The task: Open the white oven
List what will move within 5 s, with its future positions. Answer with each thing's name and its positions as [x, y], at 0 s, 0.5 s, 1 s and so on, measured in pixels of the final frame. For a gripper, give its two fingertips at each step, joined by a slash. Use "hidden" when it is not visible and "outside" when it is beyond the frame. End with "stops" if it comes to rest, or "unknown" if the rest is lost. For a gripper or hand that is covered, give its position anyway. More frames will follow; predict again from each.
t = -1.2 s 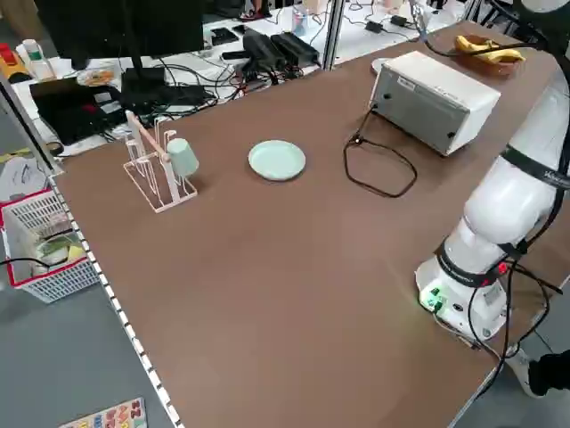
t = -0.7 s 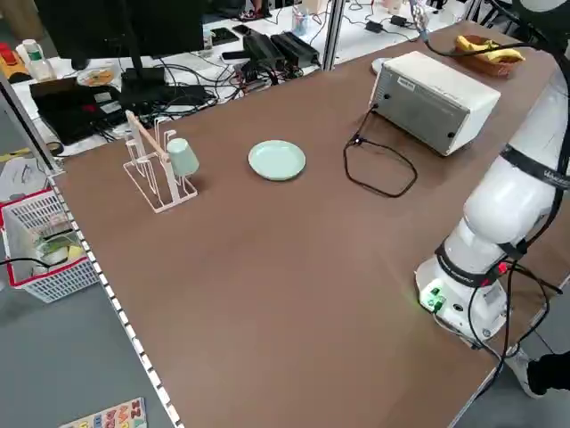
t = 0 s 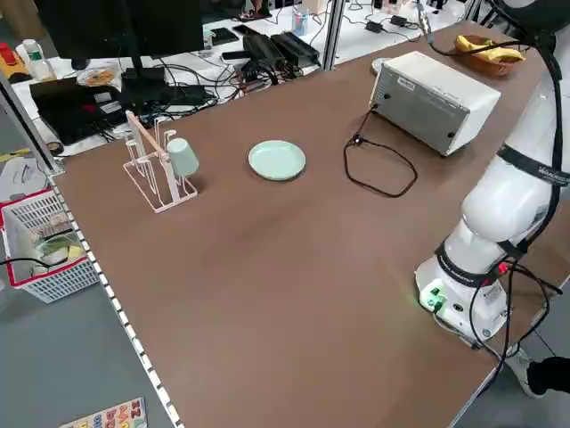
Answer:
robot gripper: outside outside [427, 48]/[436, 37] [437, 53]/[453, 47] [446, 60]/[466, 58] [450, 68]/[465, 70] [451, 68]/[464, 70] stops

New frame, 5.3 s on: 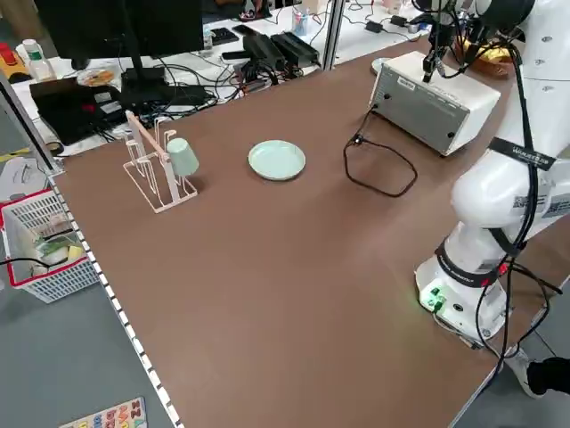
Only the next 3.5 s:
white oven door: hidden [463, 91] [460, 95] [457, 99] stops
robot gripper: [455, 70]/[462, 73] [464, 76]/[470, 78] [439, 60]/[458, 56] [414, 44]/[447, 33] [395, 31]/[437, 14] outside outside outside

